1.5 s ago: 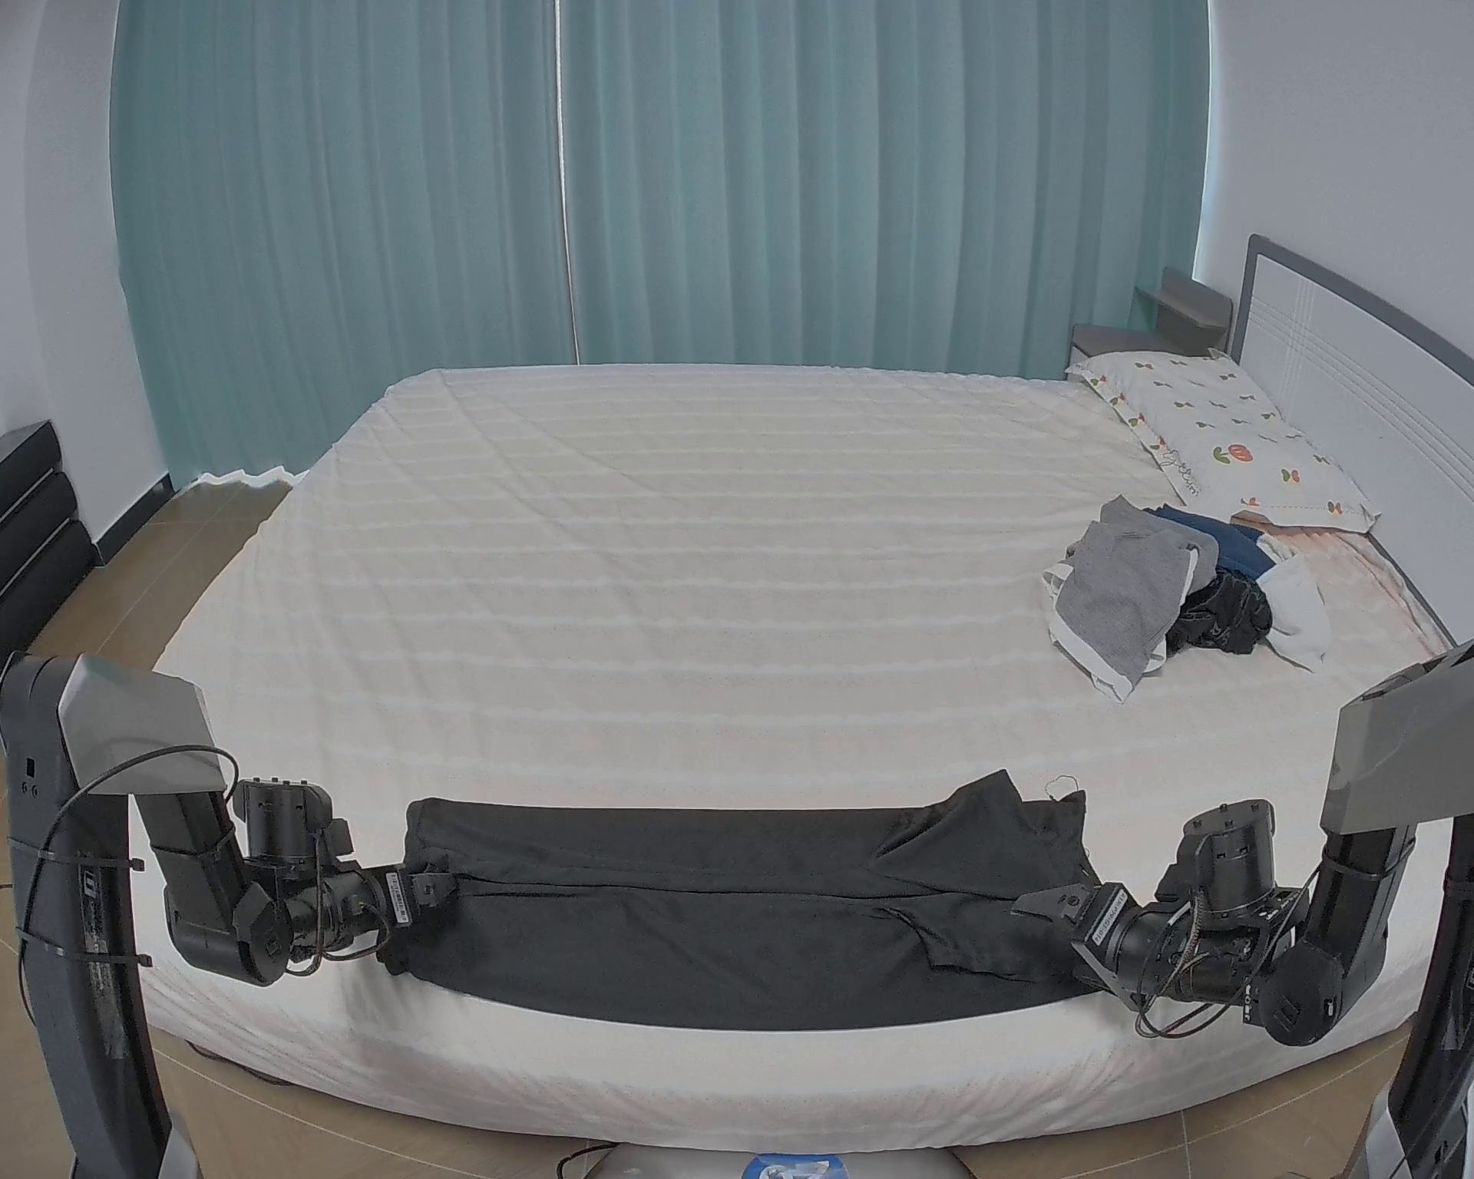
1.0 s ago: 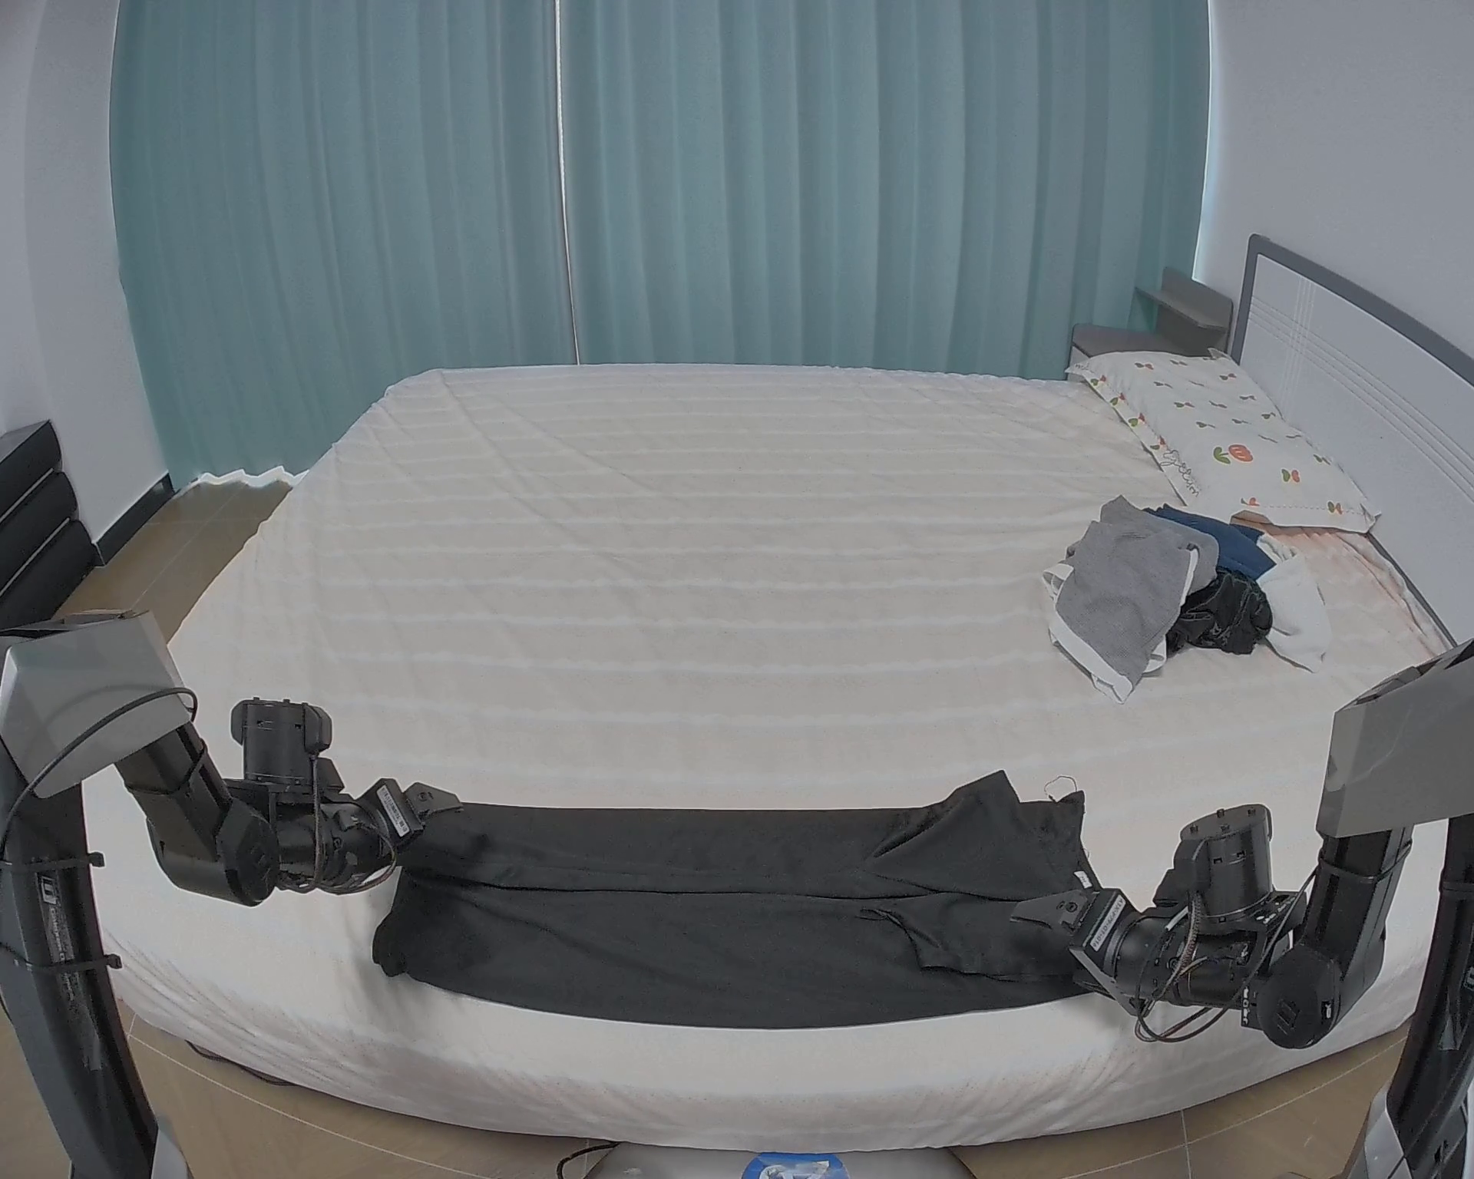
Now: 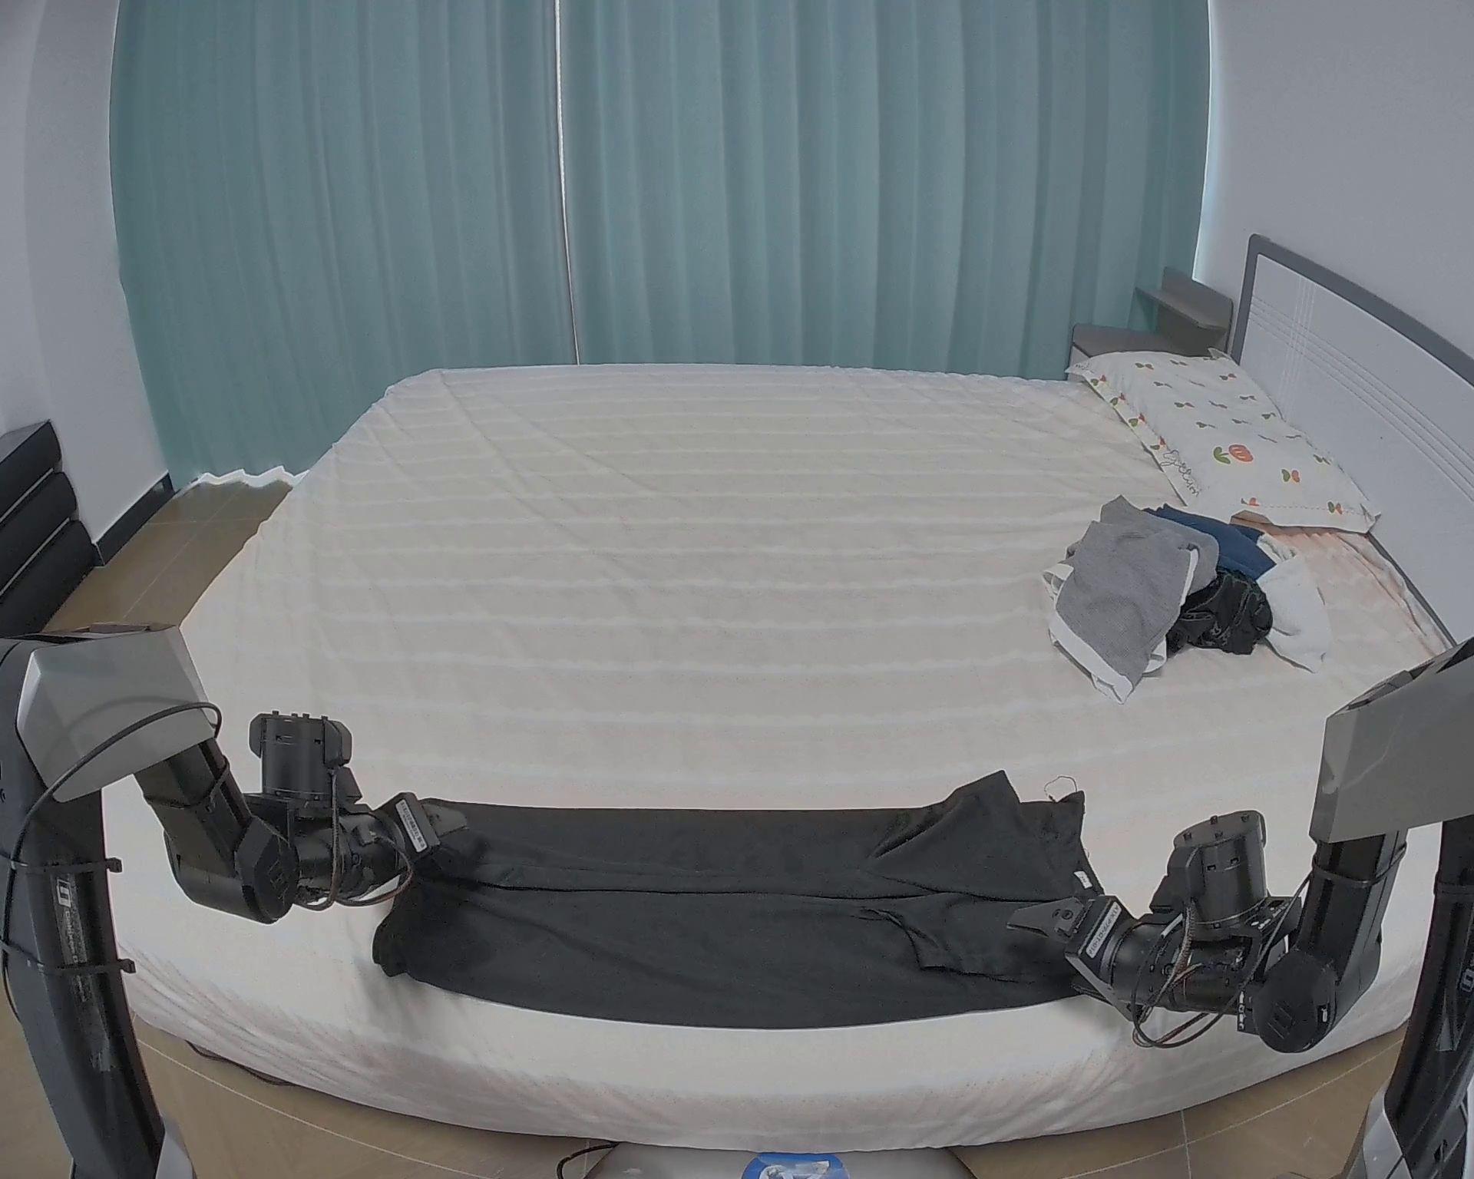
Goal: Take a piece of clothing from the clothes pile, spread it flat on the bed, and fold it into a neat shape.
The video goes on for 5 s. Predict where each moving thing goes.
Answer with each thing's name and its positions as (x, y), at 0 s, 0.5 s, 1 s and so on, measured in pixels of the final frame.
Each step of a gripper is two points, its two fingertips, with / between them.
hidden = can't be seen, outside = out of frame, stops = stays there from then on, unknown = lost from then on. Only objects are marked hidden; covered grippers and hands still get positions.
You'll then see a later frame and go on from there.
robot's left gripper: (407, 854)/(461, 820) (411, 859)/(416, 857) (373, 869)/(445, 824) (375, 845)/(433, 785) (374, 842)/(431, 783) (373, 843)/(431, 783) (374, 843)/(431, 783) (375, 841)/(436, 787) (396, 870)/(471, 842) (397, 859)/(477, 842) (402, 876)/(477, 865)
robot's right gripper: (1018, 912)/(1077, 973) (1018, 902)/(1076, 964) (1006, 889)/(1060, 957) (1024, 889)/(1088, 945) (1025, 887)/(1089, 938) (1067, 919)/(1071, 921) (1080, 909)/(1083, 911) (1056, 885)/(1116, 930) (1079, 875)/(1138, 925) stops

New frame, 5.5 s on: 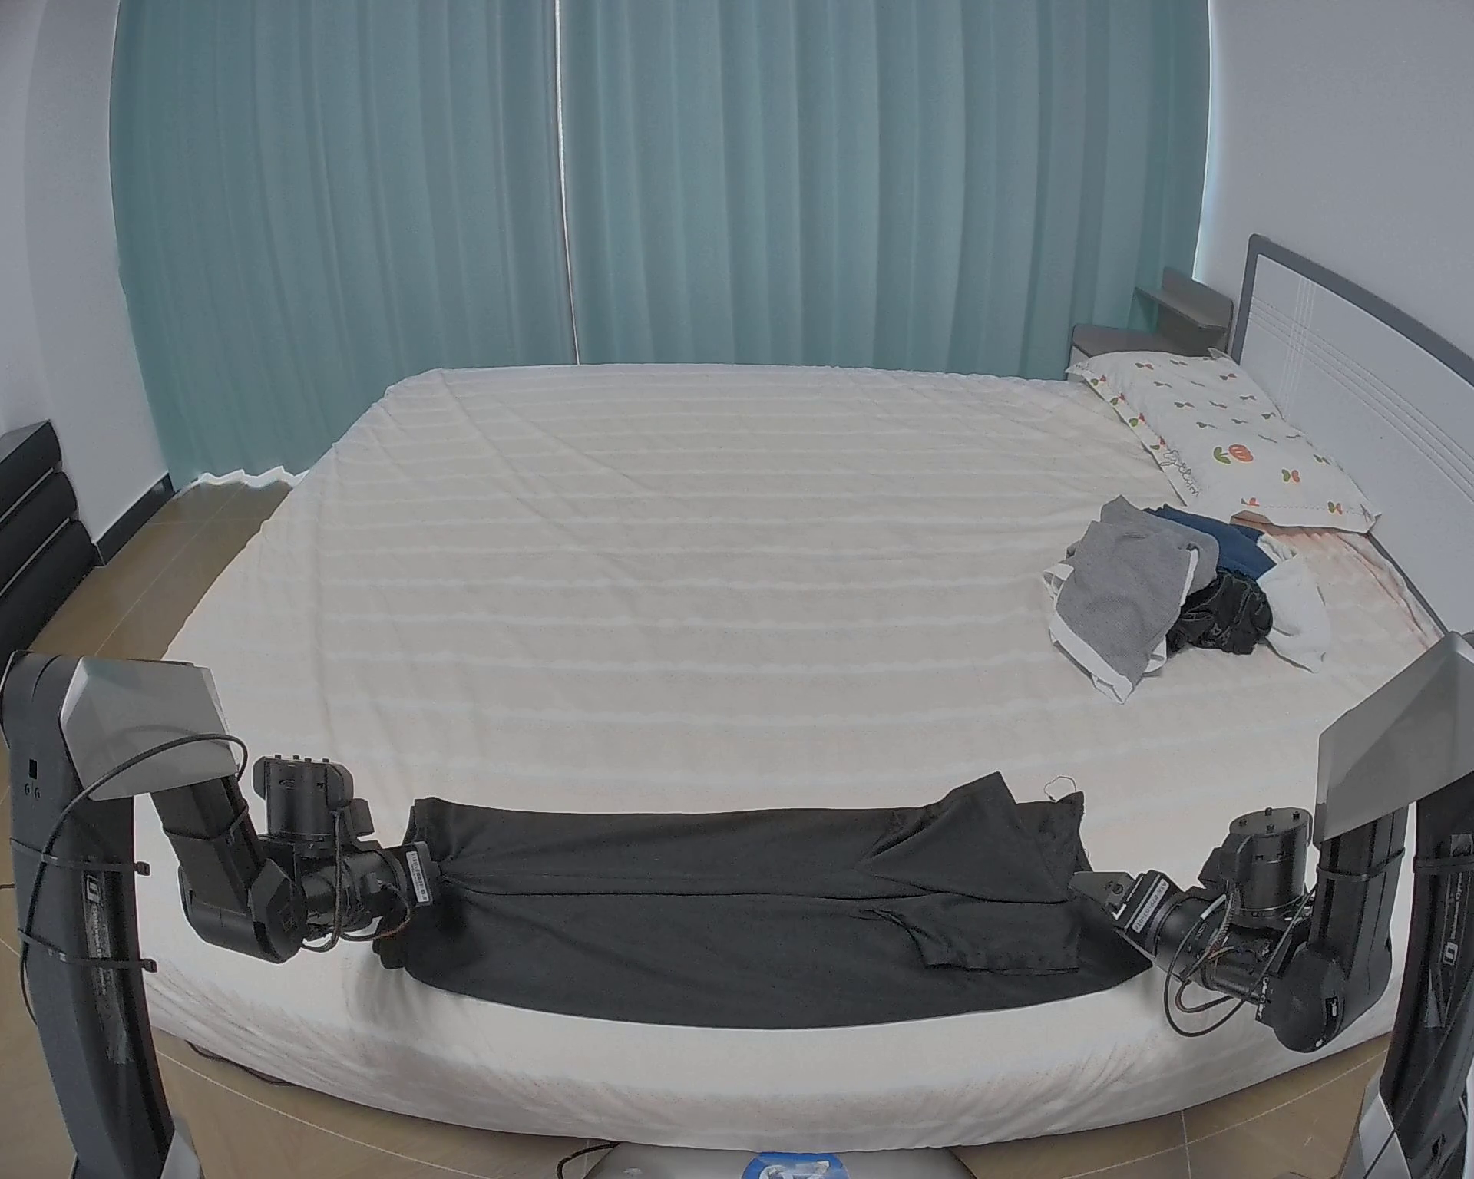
black trousers: (755, 910) (754, 910) (753, 910) (753, 908) (751, 905) (751, 905) (753, 882) (755, 873) (748, 873) (687, 878) (625, 883)
robot's left gripper: (427, 867)/(434, 866) (412, 864)/(419, 863) (386, 875)/(465, 859) (418, 863)/(424, 862) (405, 842)/(411, 842) (403, 838)/(409, 837) (407, 838)/(413, 838) (436, 822)/(442, 820) (461, 813)/(467, 811) (497, 809)/(503, 806) (547, 811)/(554, 809)
robot's right gripper: (1080, 874)/(1139, 924) (1081, 876)/(1139, 927) (1081, 876)/(1139, 926) (1081, 876)/(1139, 927) (1081, 877)/(1139, 927) (1117, 839)/(1170, 897) (1134, 828)/(1181, 888) (1133, 830)/(1180, 891) (1132, 830)/(1178, 891) (1130, 830)/(1169, 897) (1117, 838)/(1151, 908)

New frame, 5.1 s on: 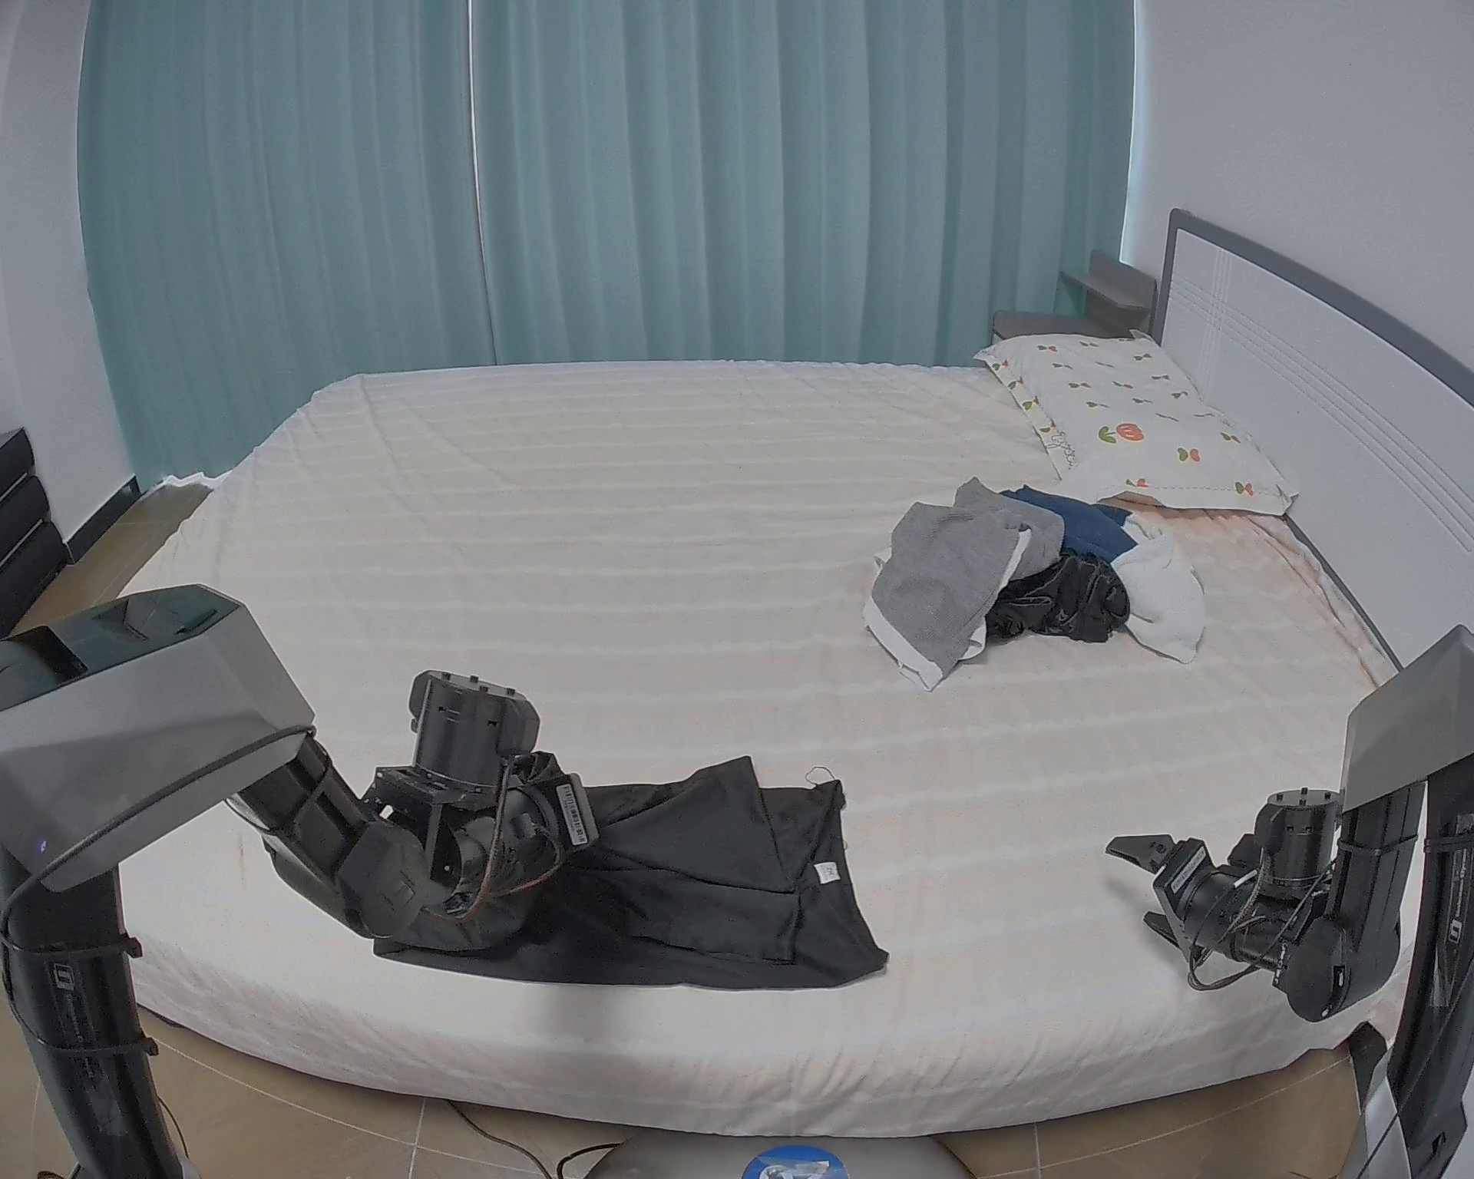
black trousers: (613, 884) (570, 888) (543, 892) (549, 886) (557, 866) (564, 857) (610, 854) (707, 855) (811, 856) (885, 864) (900, 868)
robot's left gripper: (561, 809)/(569, 807) (628, 804)/(635, 802) (663, 809)/(675, 806) (598, 828)/(703, 792) (499, 866)/(576, 793) (470, 845)/(530, 759) (443, 858)/(493, 768) (444, 864)/(494, 776) stops
robot's right gripper: (1116, 840)/(1150, 909) (1113, 845)/(1148, 914) (1110, 847)/(1146, 916) (1110, 849)/(1146, 918) (1106, 854)/(1143, 921) (1104, 856)/(1142, 923) (1099, 856)/(1144, 917) (1085, 839)/(1134, 898) (1032, 824)/(1094, 874) (1020, 799)/(1090, 845) (1066, 846)/(1071, 849)

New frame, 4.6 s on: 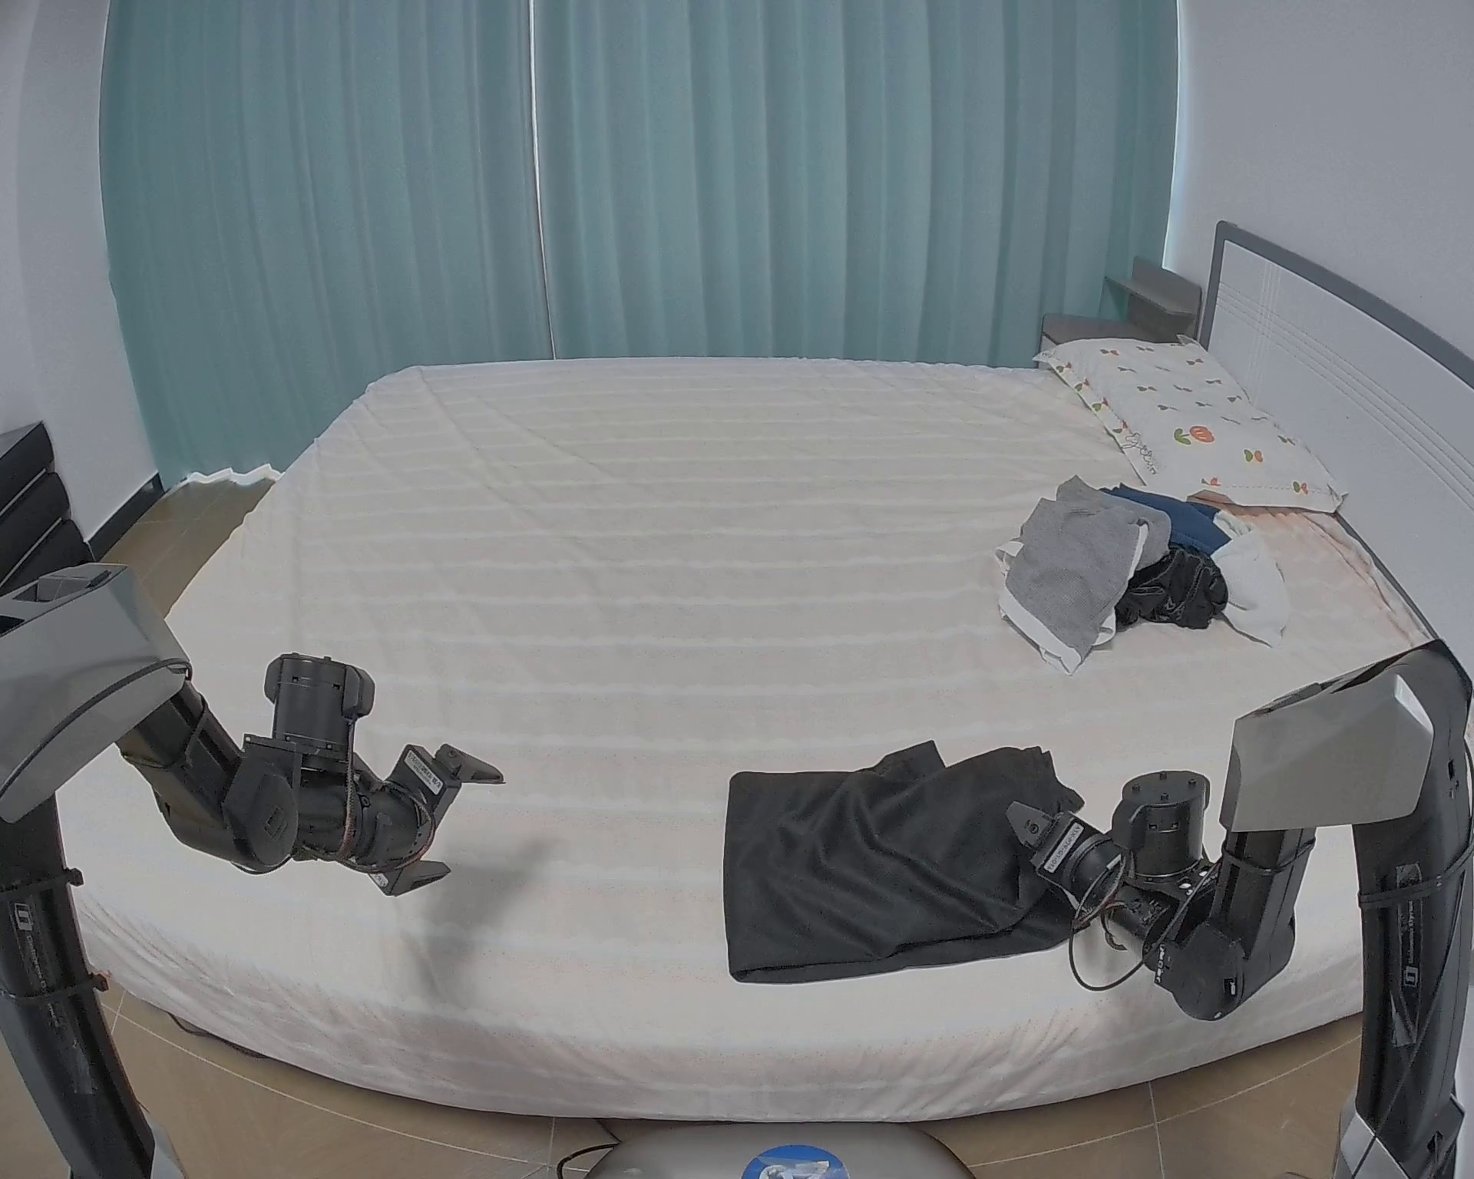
black trousers: (898, 866) (900, 868) (902, 870) (907, 892) (915, 930) (917, 940) (918, 939) (921, 935) (921, 935) (921, 935) (918, 915)
robot's right gripper: (1022, 801)/(1092, 846) (1073, 848)/(1078, 850) (1086, 879)/(1094, 883) (1080, 811)/(1135, 865) (1055, 785)/(1100, 840) (1053, 777)/(1094, 831) (1055, 804)/(1068, 819) (1092, 790)/(1094, 793) (1095, 786)/(1097, 789) (1082, 767)/(1122, 821) (1081, 844)/(1131, 887)

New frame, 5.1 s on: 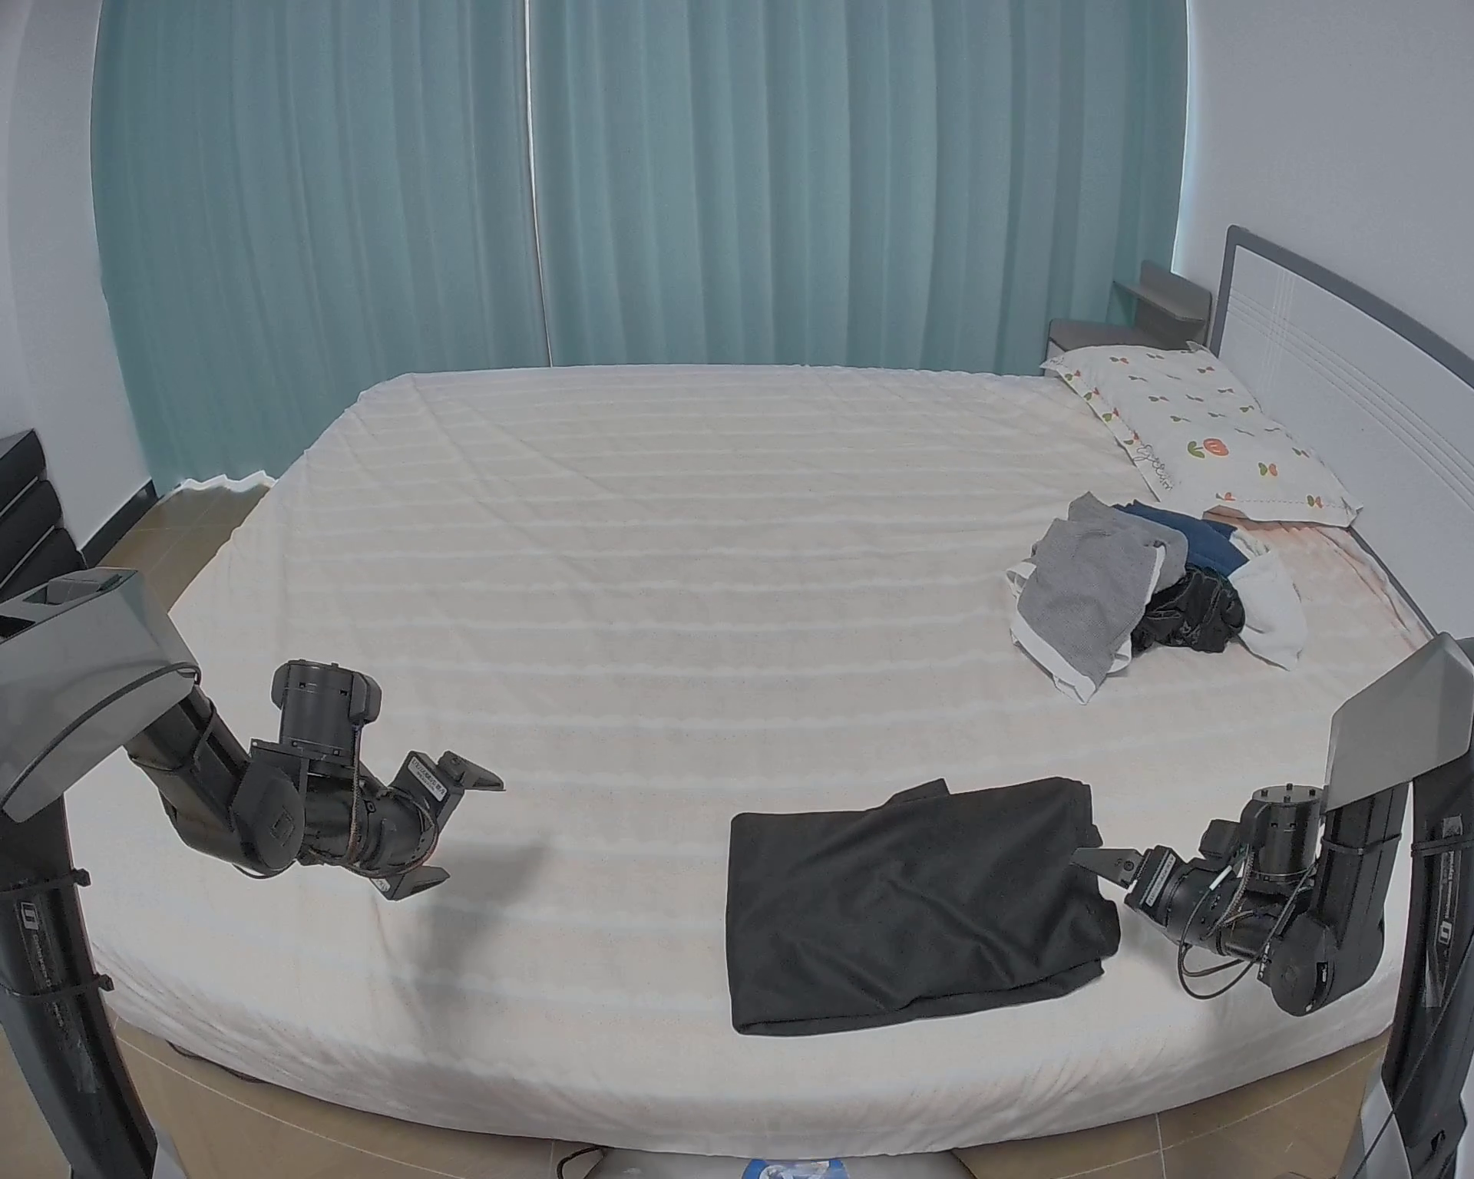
black trousers: (917, 910) (907, 866) (907, 863) (910, 863) (913, 865) (915, 869) (917, 876) (918, 884) (922, 906) (927, 938) (928, 943)
robot's right gripper: (1080, 850)/(1131, 891) (1082, 864)/(1119, 891) (1107, 885)/(1110, 887) (1122, 894)/(1125, 896) (1126, 906)/(1129, 908) (1131, 911)/(1134, 913) (1124, 916)/(1144, 923) (1117, 848)/(1165, 893) (1094, 779)/(1131, 835) (1074, 794)/(1102, 833) (1100, 806)/(1103, 809)

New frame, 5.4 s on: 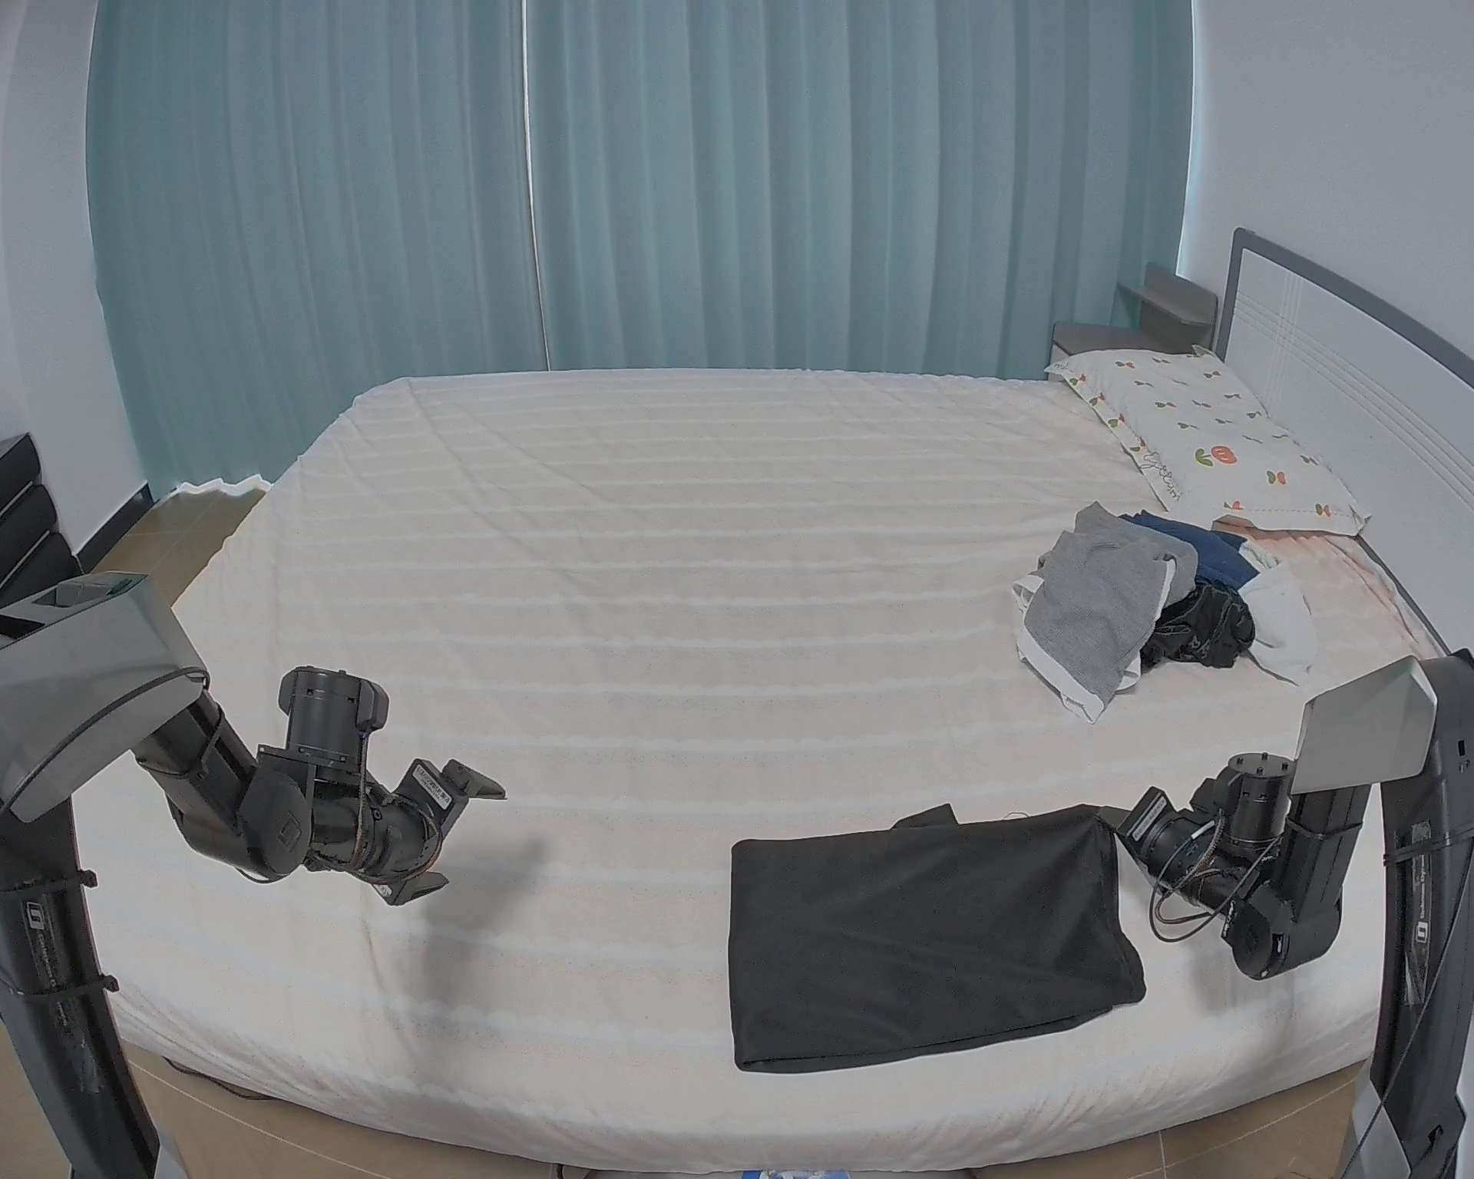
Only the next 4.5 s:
black trousers: (928, 942) (928, 942) (928, 937) (924, 908) (912, 873) (860, 873) (770, 875) (718, 882) stops
robot's left gripper: (447, 875)/(501, 793) (447, 876)/(501, 793) (447, 880)/(505, 800) (450, 883)/(509, 804) (454, 875)/(514, 798) (460, 874)/(521, 797) (494, 880)/(561, 806) (493, 862)/(573, 817) (506, 865)/(582, 830) (514, 870)/(589, 838)
robot's right gripper: (1108, 806)/(1110, 809) (1110, 808)/(1112, 811) (1117, 771)/(1154, 831) (1119, 772)/(1156, 832) (1118, 773)/(1156, 832) (1117, 775)/(1155, 835) (1112, 777)/(1150, 837) (1098, 794)/(1138, 851) stops

